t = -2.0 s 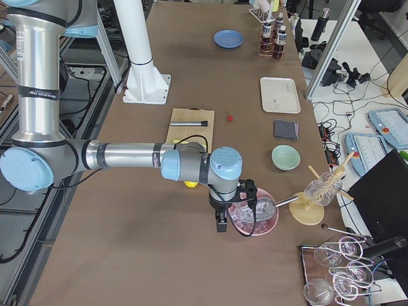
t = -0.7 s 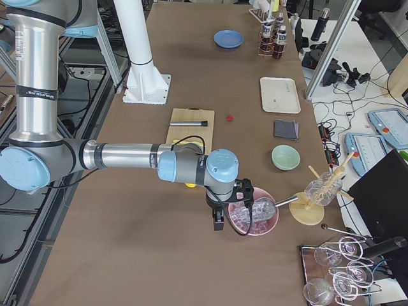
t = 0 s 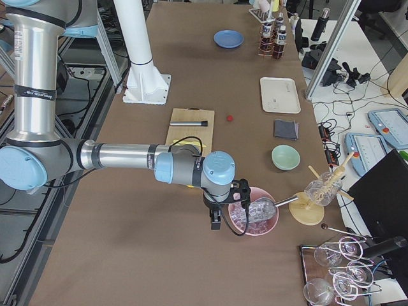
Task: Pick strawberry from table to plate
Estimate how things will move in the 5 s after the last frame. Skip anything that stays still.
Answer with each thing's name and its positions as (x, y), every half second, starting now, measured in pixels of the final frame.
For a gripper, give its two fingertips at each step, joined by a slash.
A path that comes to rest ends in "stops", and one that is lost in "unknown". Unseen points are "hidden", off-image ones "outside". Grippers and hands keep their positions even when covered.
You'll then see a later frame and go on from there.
blue plate: (228, 39) (228, 39) (228, 39) (228, 39) (228, 39) (228, 39) (228, 39) (229, 40) (229, 41) (228, 52) (227, 64)
left gripper: (215, 229)/(215, 225) (215, 229)/(215, 224) (215, 226)/(215, 222) (215, 222)/(215, 218) (214, 221)/(214, 216) (213, 222)/(213, 217) (213, 222)/(213, 217) (212, 222)/(212, 217) (211, 222)/(211, 217) (219, 210)/(219, 206) (227, 198)/(227, 194)
right gripper: outside outside outside (224, 6)/(225, 4) (226, 14)/(226, 12) (228, 26)/(228, 25) (229, 32)/(229, 30) (229, 33)/(229, 31) (229, 33)/(229, 31) (228, 43)/(228, 42) (226, 54)/(226, 52)

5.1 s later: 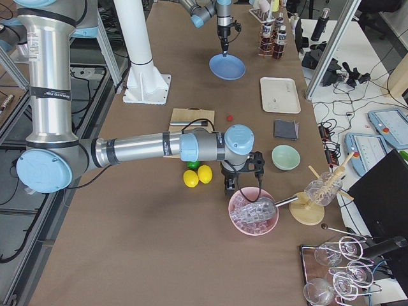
blue plate: (227, 67) (223, 76) (220, 84) (218, 88) stops
red strawberry: (229, 118) hidden hidden hidden hidden (229, 118) (229, 118) (230, 118) (230, 117) (229, 114) (221, 93)
left gripper: (229, 195)/(229, 191) (233, 176)/(233, 172) (236, 157)/(237, 153) (237, 148)/(238, 144) (237, 144)/(237, 140) (234, 138)/(235, 134) (230, 129)/(230, 126) (226, 122)/(226, 118) (229, 120)/(229, 117) (229, 116)/(230, 113) (221, 95)/(221, 92)
right gripper: (225, 57)/(225, 55) (221, 65)/(221, 63) (217, 74)/(217, 72) (216, 77)/(216, 75) (216, 78)/(216, 76) (219, 74)/(219, 71) (227, 61)/(227, 59) (233, 49)/(233, 47) (232, 43)/(233, 41) (231, 37)/(232, 35) (231, 38)/(231, 36)

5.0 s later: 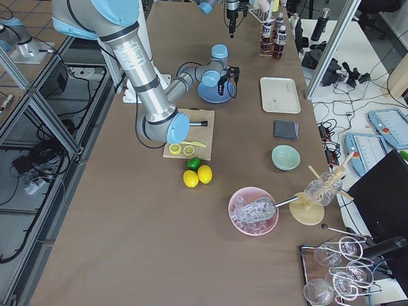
left gripper: (221, 95)/(221, 92) (215, 93)/(215, 90) (218, 102)/(219, 99) (227, 119)/(229, 116) (237, 135)/(239, 132) (241, 179)/(245, 177) (238, 213)/(241, 210) (231, 231)/(233, 227) stops
right gripper: (231, 38)/(231, 36) (231, 38)/(231, 36) (232, 35)/(232, 33) (234, 29)/(234, 27) (235, 23)/(235, 21) outside outside outside outside outside outside

